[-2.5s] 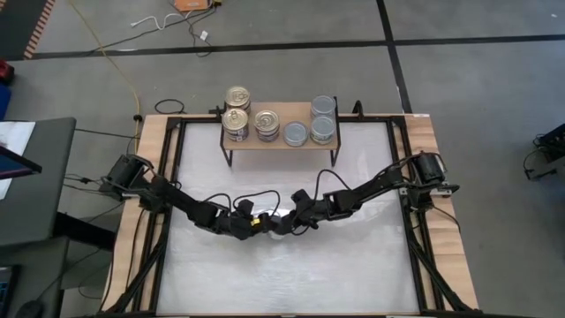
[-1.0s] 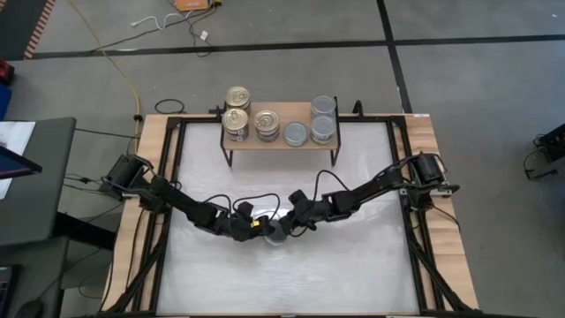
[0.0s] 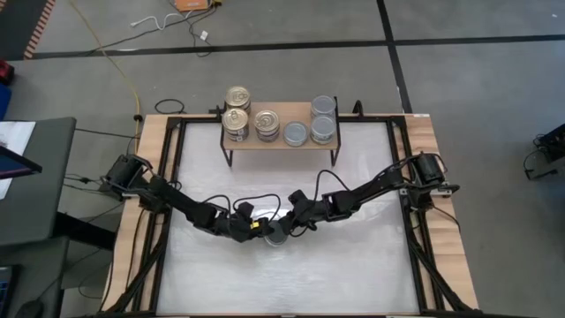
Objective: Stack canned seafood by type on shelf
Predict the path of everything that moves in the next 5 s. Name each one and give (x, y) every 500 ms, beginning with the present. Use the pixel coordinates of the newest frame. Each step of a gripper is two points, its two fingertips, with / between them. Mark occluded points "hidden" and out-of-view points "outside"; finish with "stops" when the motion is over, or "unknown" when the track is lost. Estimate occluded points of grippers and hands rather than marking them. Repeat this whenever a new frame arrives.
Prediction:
short silver seafood can: (275, 233) (275, 233) (275, 233) (276, 233) (276, 233) (276, 234) (278, 233) (284, 221) (290, 209) (295, 192) (298, 166)
robot's left gripper: (269, 230)/(274, 229) (269, 231)/(275, 230) (269, 229)/(275, 228) (271, 231)/(276, 230) (269, 229)/(275, 229) (271, 230)/(276, 230) (272, 229)/(277, 230) (272, 231)/(277, 232) (284, 226)/(287, 226) (291, 187)/(295, 185) (306, 158)/(310, 155)
robot's right gripper: (279, 223)/(280, 223) (279, 223)/(280, 223) (279, 223)/(280, 223) (280, 223)/(281, 223) (279, 223)/(280, 223) (279, 223)/(280, 222) (301, 210)/(301, 210) (334, 231)/(335, 231) (341, 238)/(342, 238) (352, 224)/(352, 224) (366, 215)/(366, 215)

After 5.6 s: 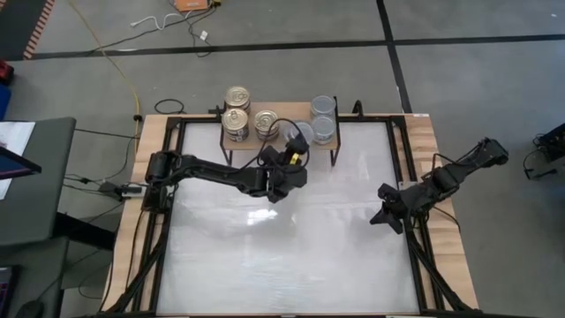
robot's left gripper: (297, 138)/(299, 134) (293, 130)/(295, 125) (293, 128)/(295, 122) (291, 127)/(292, 121) (291, 130)/(293, 124) (291, 131)/(294, 125) (291, 133)/(294, 123) (295, 135)/(298, 125) (297, 134)/(299, 124) (301, 137)/(304, 127) (304, 139)/(307, 129)

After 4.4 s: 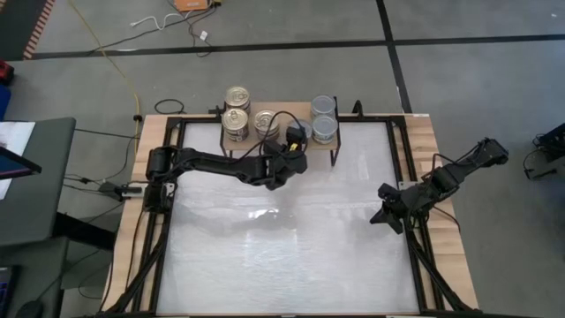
robot's left gripper: (300, 136)/(302, 126) (302, 138)/(305, 128) (303, 139)/(306, 129) (299, 141)/(304, 131) (303, 143)/(308, 132) (305, 148)/(311, 137) (307, 153)/(314, 144) (306, 149)/(317, 147) (300, 145)/(311, 141) (297, 139)/(308, 135) (299, 143)/(310, 141)

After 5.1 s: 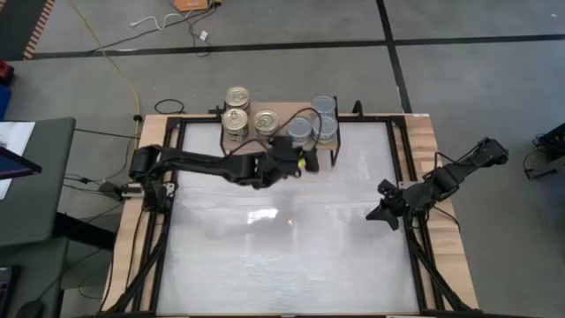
robot's left gripper: (302, 146)/(314, 146) (296, 176)/(304, 190) (288, 208)/(290, 223) (252, 188)/(252, 202) (232, 182)/(231, 197) (220, 184)/(216, 199) (222, 188)/(220, 203) stops
robot's right gripper: (367, 219)/(367, 218) (369, 218)/(369, 217) (364, 212)/(364, 211) (363, 208)/(364, 207) (363, 205)/(363, 205) (361, 198)/(361, 197) (361, 197)/(361, 197) (361, 195)/(361, 195) (348, 191)/(348, 191) (352, 179)/(352, 178) (356, 196)/(356, 195)

